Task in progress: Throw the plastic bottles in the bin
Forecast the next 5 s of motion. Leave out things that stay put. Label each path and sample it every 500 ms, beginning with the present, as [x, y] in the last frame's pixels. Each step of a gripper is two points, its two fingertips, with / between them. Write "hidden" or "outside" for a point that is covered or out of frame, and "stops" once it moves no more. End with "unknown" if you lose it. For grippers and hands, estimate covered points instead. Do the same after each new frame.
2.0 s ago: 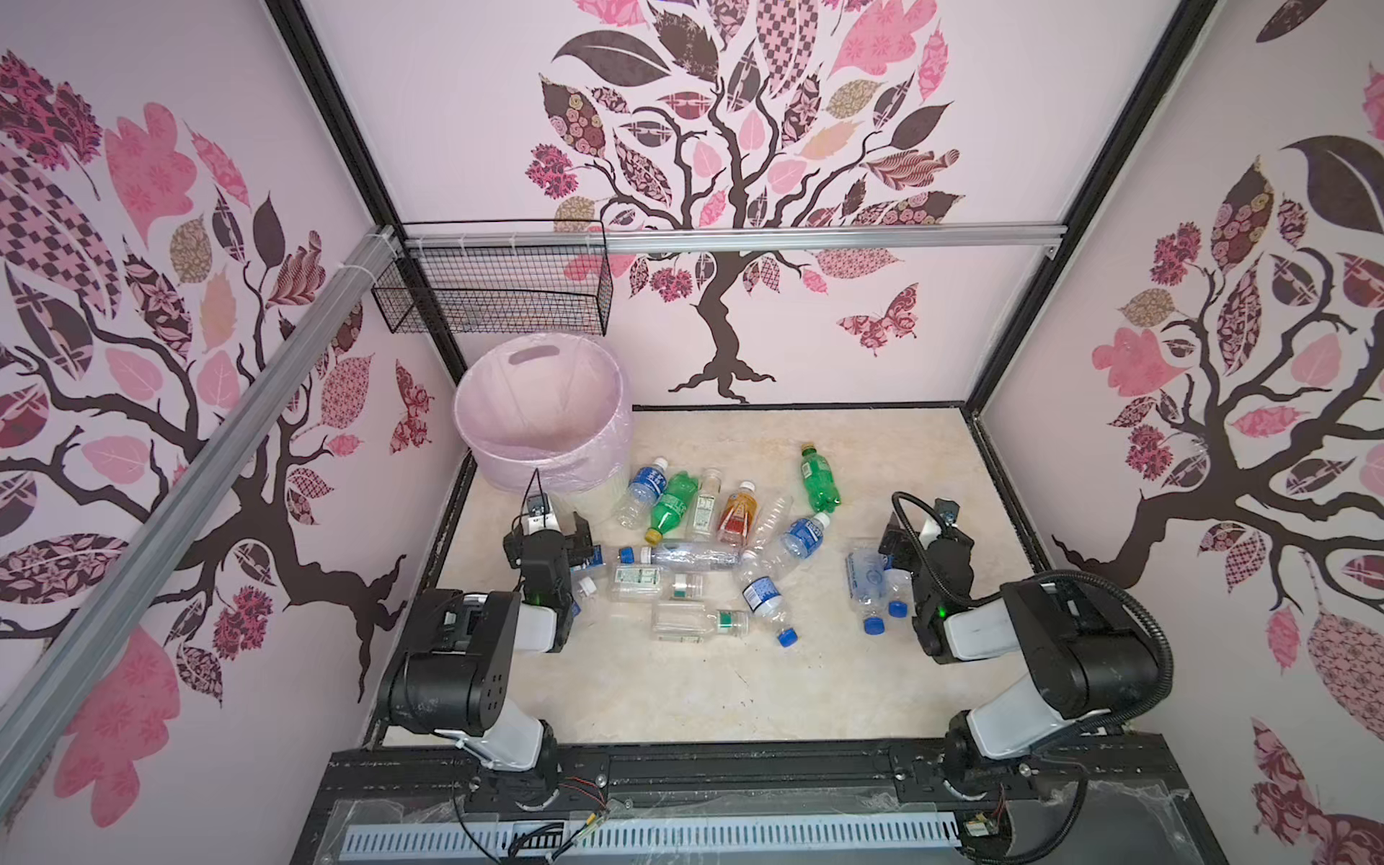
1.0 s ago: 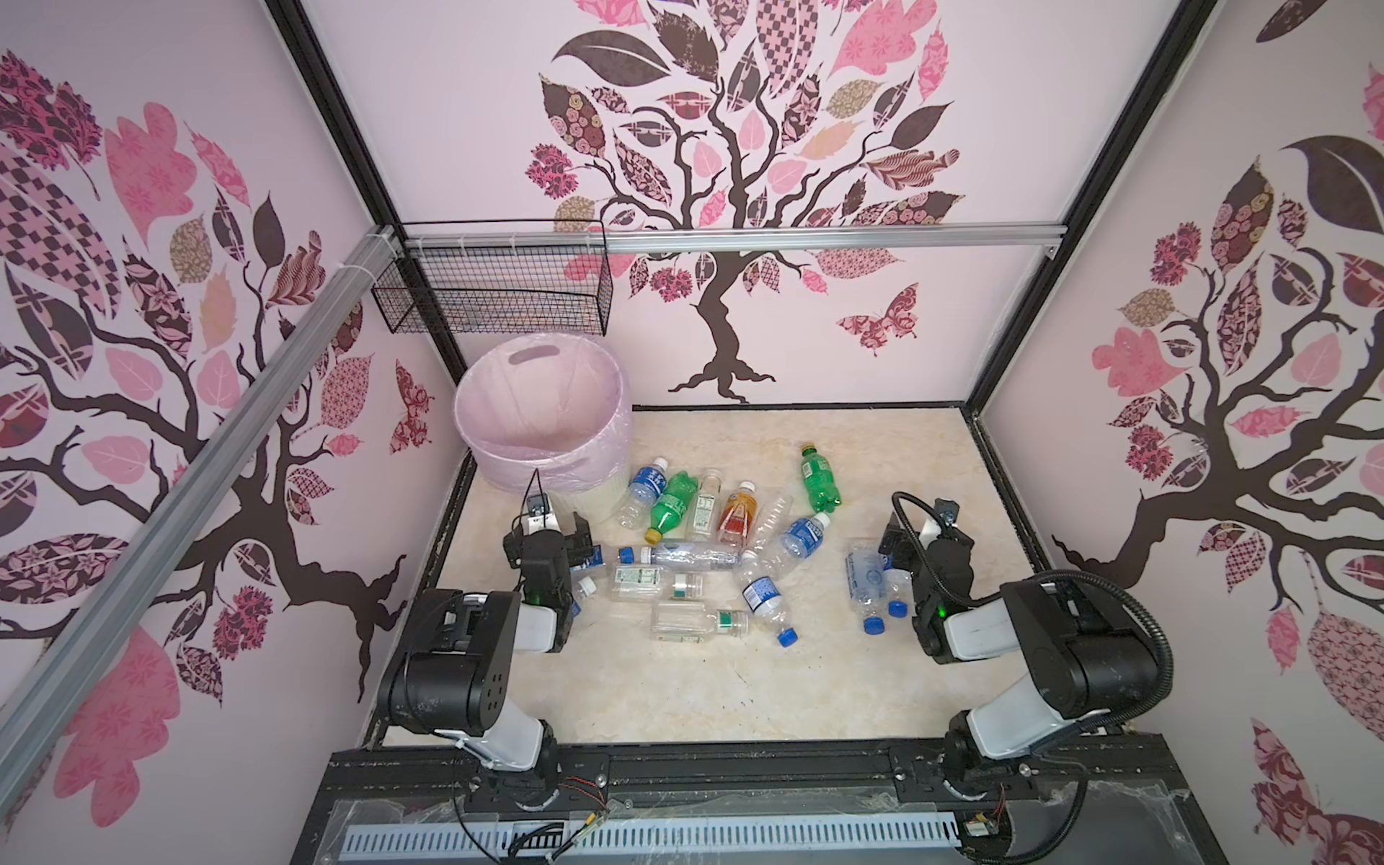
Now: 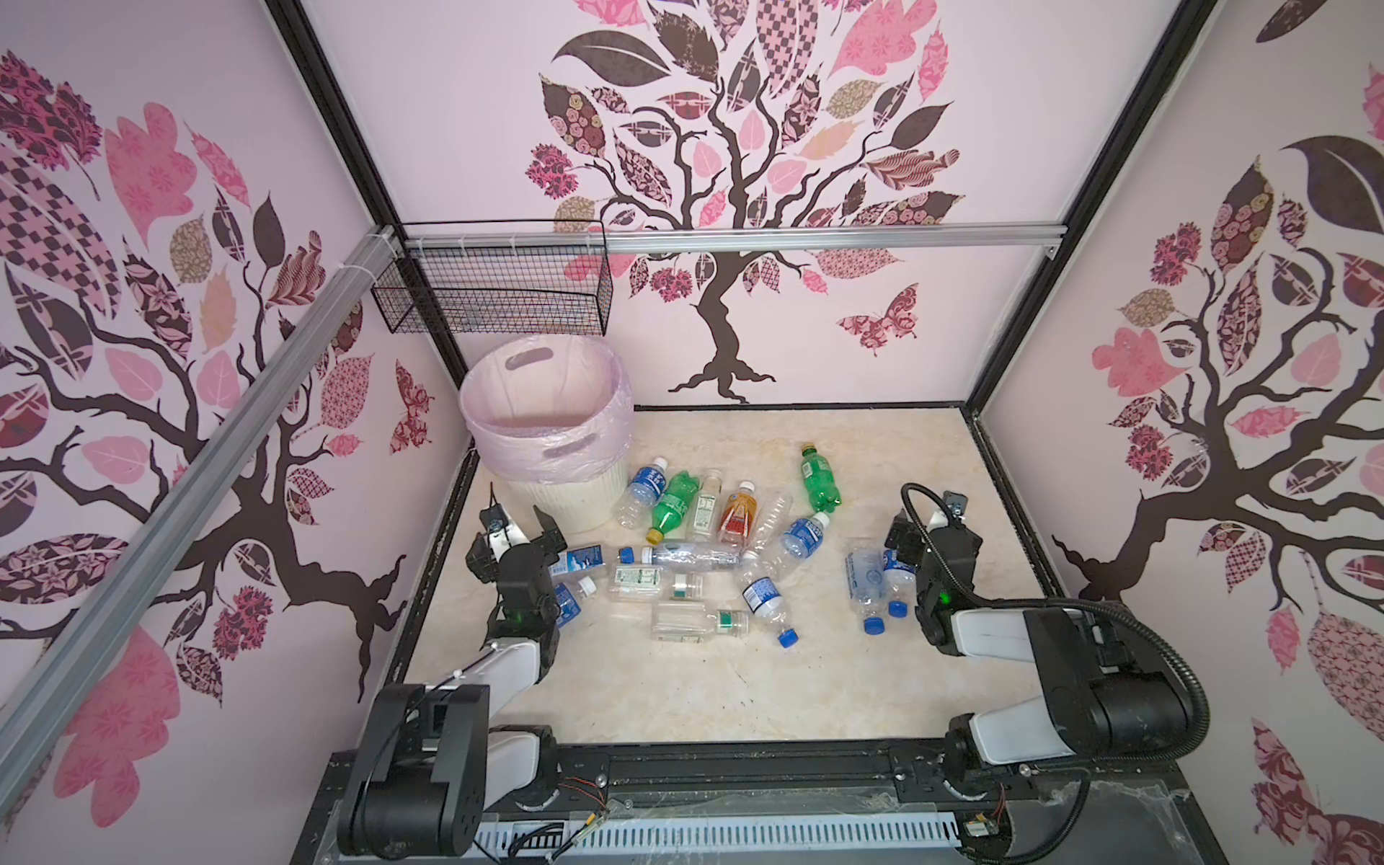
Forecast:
robot's left gripper: [482, 534]/[535, 509] [448, 565]/[497, 523] [441, 575]/[489, 528] [454, 553]/[509, 508] [544, 513]/[598, 486] [616, 535]/[663, 520] [660, 549]/[705, 541] [701, 559]/[748, 560] [714, 557]/[760, 563] [713, 556]/[761, 562] [696, 544]/[747, 549]
robot's right gripper: [903, 512]/[957, 525] [926, 487]/[978, 513] [896, 483]/[949, 503] [867, 461]/[923, 475] [820, 438]/[876, 443] [775, 494]/[828, 488] [832, 539]/[886, 543] [885, 535]/[932, 554] [885, 549]/[926, 569] [885, 550]/[915, 564] [891, 538]/[918, 551]

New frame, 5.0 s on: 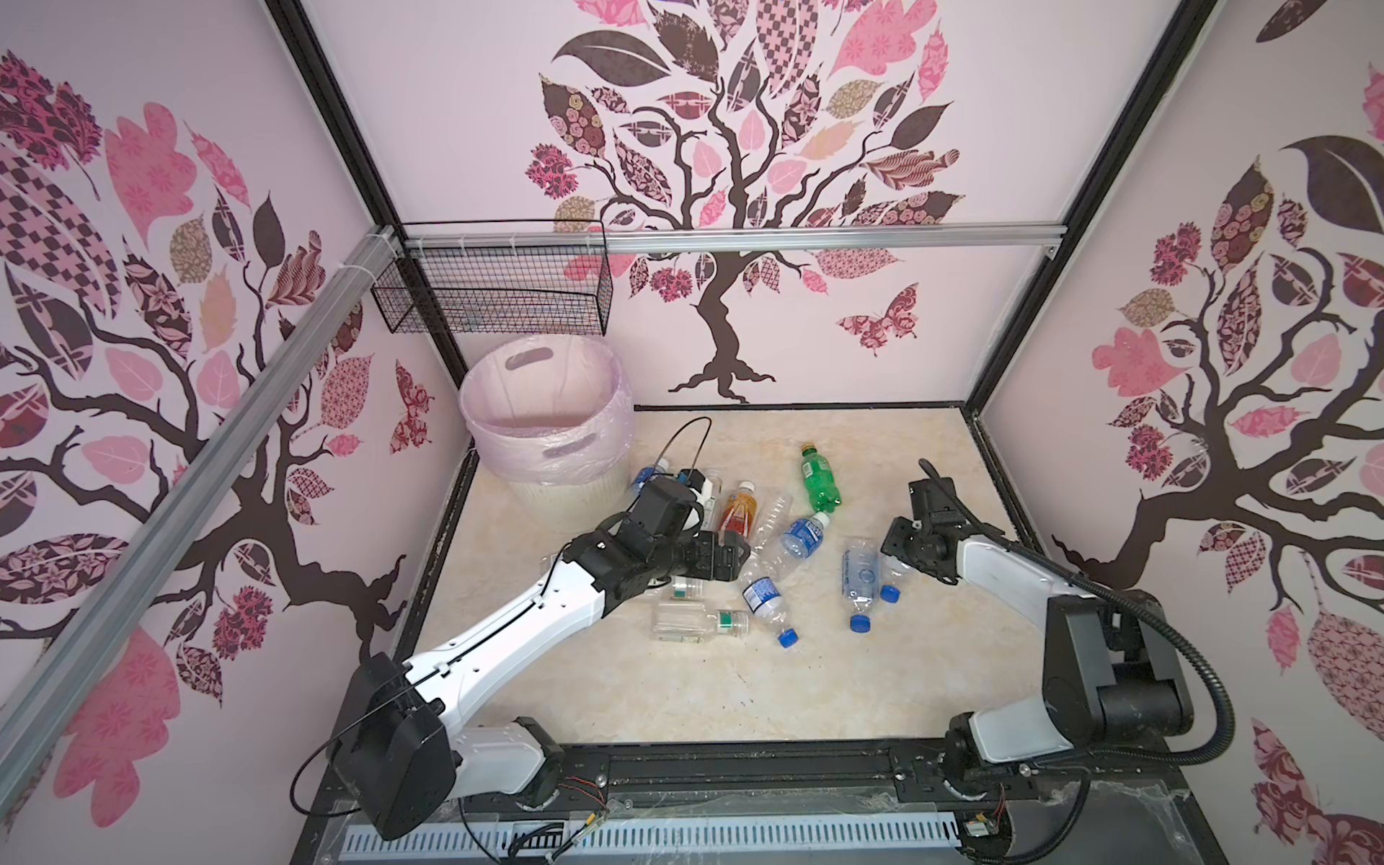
blue-label water bottle: [897, 560] [904, 521] [844, 466] [785, 439] [768, 434] [764, 424] [739, 426] [695, 394] [577, 347] hidden hidden
robot's left gripper: [698, 546]/[748, 552] [689, 527]/[740, 535] [710, 509]/[761, 518] [732, 494]/[781, 502] [736, 486]/[776, 490] [753, 483]/[767, 483] [729, 478]/[743, 477] [689, 449]/[705, 448] [585, 406]/[600, 400] [523, 345]/[541, 338] [514, 386]/[568, 358]
robot's right gripper: [890, 540]/[918, 554] [893, 501]/[921, 515] [833, 443]/[860, 454] [772, 423]/[796, 434] [754, 418]/[777, 430] [754, 414]/[776, 426] [748, 412]/[779, 428] [744, 394]/[784, 409] [661, 387]/[714, 364] [653, 404]/[707, 378] [655, 413]/[709, 387]

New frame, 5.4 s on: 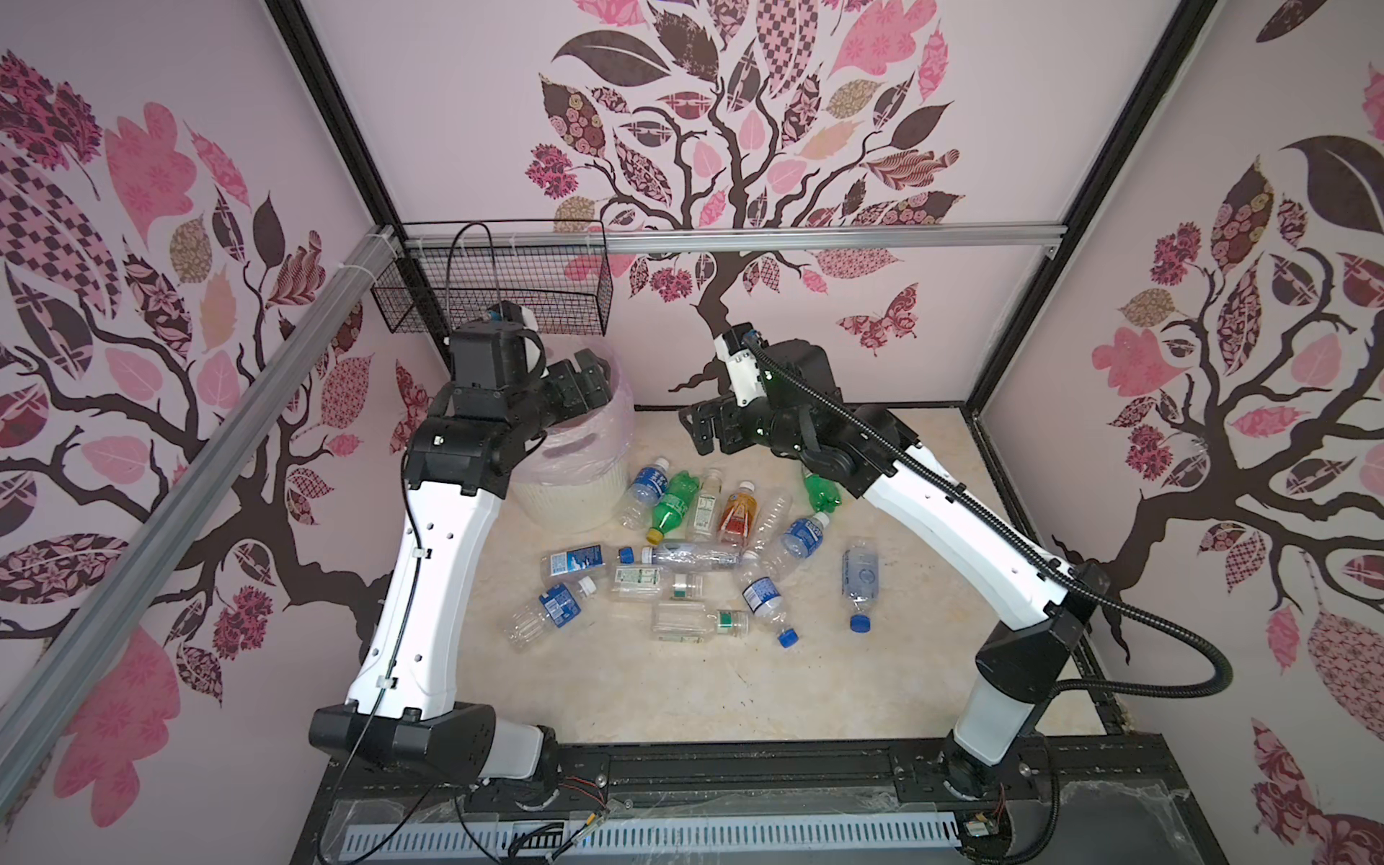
green soda bottle: [820, 478] [820, 478] [820, 478] [820, 478] [820, 477] [820, 477] [805, 476] [782, 472] [758, 469] [740, 469] [727, 471]
robot's left gripper: [548, 389]/[605, 366] [643, 423]/[703, 425] [684, 441]/[739, 453] [694, 436]/[747, 448] [696, 441]/[747, 457] [699, 447]/[750, 450] [702, 449]/[754, 443] [684, 449]/[733, 435] [689, 435]/[732, 412] [690, 424]/[724, 404] [689, 423]/[714, 408]
robot's right gripper: [683, 414]/[737, 396] [792, 429]/[843, 434] [810, 461]/[856, 471] [805, 479]/[846, 484] [805, 479]/[835, 481] [807, 478]/[831, 480] [809, 473]/[834, 476] [782, 462]/[806, 462] [758, 464]/[782, 462] [725, 485]/[749, 479] [716, 485]/[739, 479]

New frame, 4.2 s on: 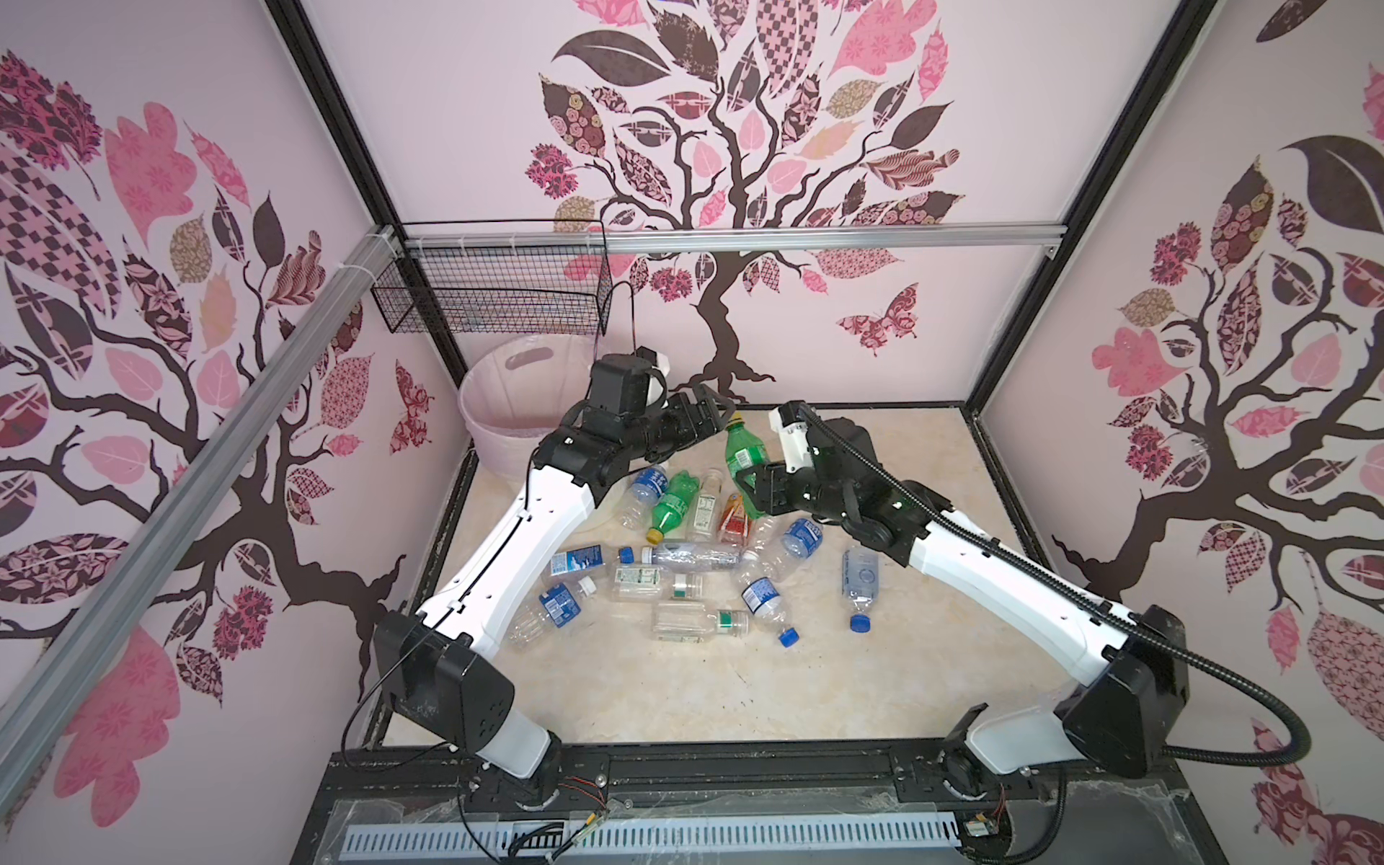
green soda bottle: [748, 467] [735, 470] [724, 472] [711, 469] [676, 444] [641, 419] [589, 379] [541, 355] [547, 391] [560, 417] hidden
robot's left gripper: [690, 429]/[731, 406] [687, 426]/[717, 408] [690, 421]/[714, 407] [693, 422]/[705, 415] [686, 423]/[699, 416] [623, 402]/[634, 393] [543, 323]/[559, 315] [446, 257]/[470, 249] [498, 334]/[548, 317] [509, 327]/[575, 308] [581, 370]/[646, 364]
robot's right gripper: [739, 475]/[763, 471] [721, 488]/[744, 482] [713, 481]/[737, 474] [703, 482]/[728, 475] [695, 479]/[730, 468] [685, 460]/[733, 444] [642, 425]/[694, 397] [620, 433]/[671, 402] [620, 444]/[670, 413] [629, 456]/[679, 428] [730, 454]/[785, 445]

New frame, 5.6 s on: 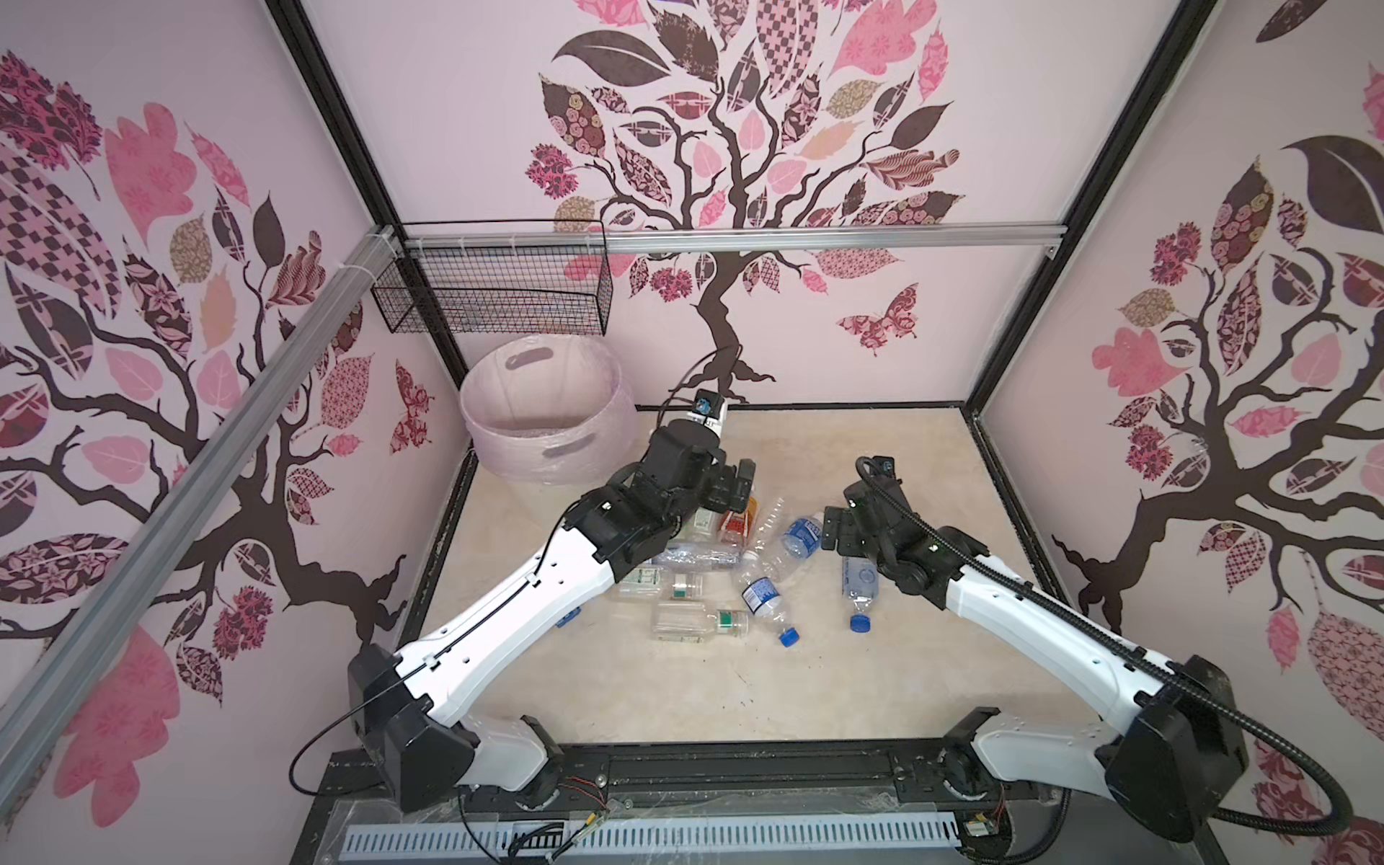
clear bottle with blue cap: [861, 582] [861, 582] [861, 582] [858, 582] [855, 580] [838, 562] [815, 539] [790, 523] [766, 515] stops
robot's left gripper: [688, 445]/[748, 463] [702, 494]/[757, 516] [714, 507]/[767, 530] [728, 529]/[779, 552] [746, 545]/[795, 570] [745, 541]/[795, 564] [717, 495]/[768, 502] [710, 488]/[752, 482] [723, 488]/[757, 482] stops
robot's right gripper: [829, 518]/[887, 524] [847, 564]/[903, 576] [835, 581]/[888, 594] [831, 583]/[875, 593] [837, 586]/[868, 594] [836, 583]/[864, 589] [810, 540]/[838, 539] [778, 529]/[803, 525] [744, 524]/[769, 518] stops

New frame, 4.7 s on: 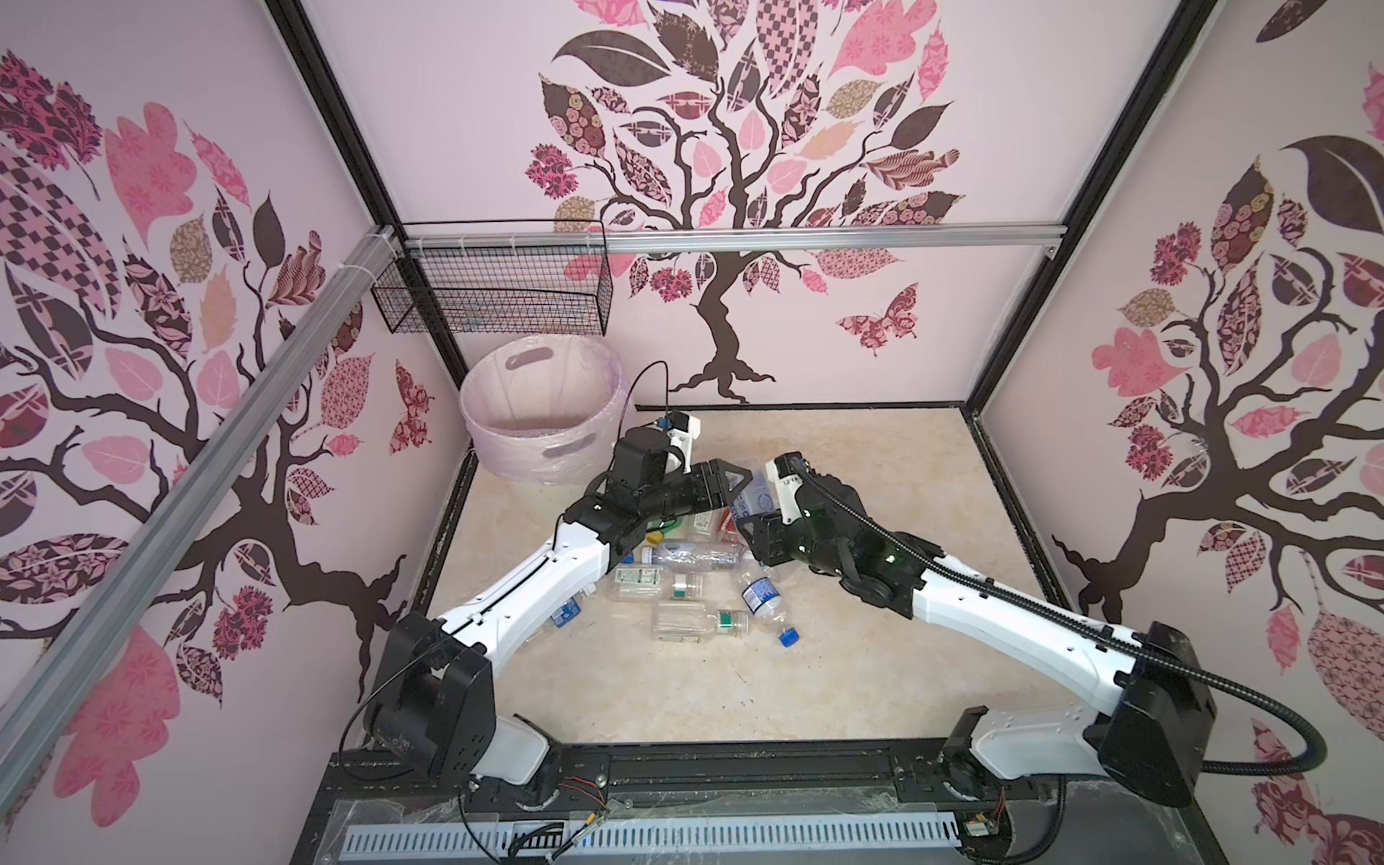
clear bottle with blue cap: [759, 515] [757, 513] [752, 513] [739, 513] [700, 471] [645, 402] [591, 333] hidden hidden hidden hidden
robot's left gripper: [727, 483]/[750, 476] [726, 484]/[752, 476] [727, 485]/[749, 477] [715, 482]/[736, 474] [690, 475]/[713, 468] [644, 390]/[673, 385] [561, 313]/[601, 310] [482, 247]/[527, 242] [512, 354]/[574, 342] [515, 353]/[577, 338] [587, 368]/[648, 361]
robot's right gripper: [736, 524]/[761, 518] [735, 524]/[759, 518] [726, 524]/[750, 518] [718, 523]/[754, 515] [716, 512]/[764, 498] [711, 450]/[762, 432] [645, 407]/[695, 389] [623, 374]/[674, 354] [623, 403]/[673, 383] [646, 439]/[694, 422] [745, 432]/[793, 430]

